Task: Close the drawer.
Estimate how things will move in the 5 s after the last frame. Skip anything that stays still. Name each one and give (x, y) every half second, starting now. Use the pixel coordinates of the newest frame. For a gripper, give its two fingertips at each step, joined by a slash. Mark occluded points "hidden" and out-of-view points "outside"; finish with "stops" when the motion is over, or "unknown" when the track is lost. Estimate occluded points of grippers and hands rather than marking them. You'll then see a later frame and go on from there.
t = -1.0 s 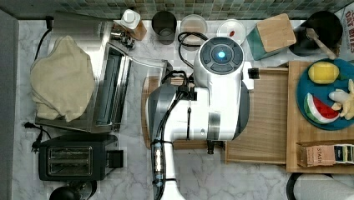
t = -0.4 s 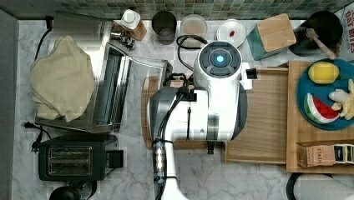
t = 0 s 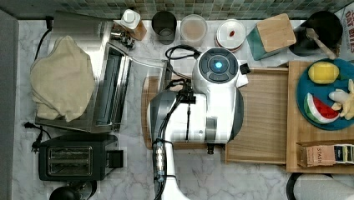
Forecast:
wooden drawer with black handle: (258, 115) (258, 115) (258, 115) (258, 115) (259, 115) (263, 115) (280, 115) (309, 115) (318, 115) stops
gripper: (209, 97)/(204, 95) (207, 82)/(202, 80) (204, 101)/(200, 99) (201, 104)/(198, 102) (211, 112)/(206, 112) (215, 113)/(211, 112) (229, 112)/(224, 112) (264, 115)/(260, 114) (271, 114)/(267, 114) stops

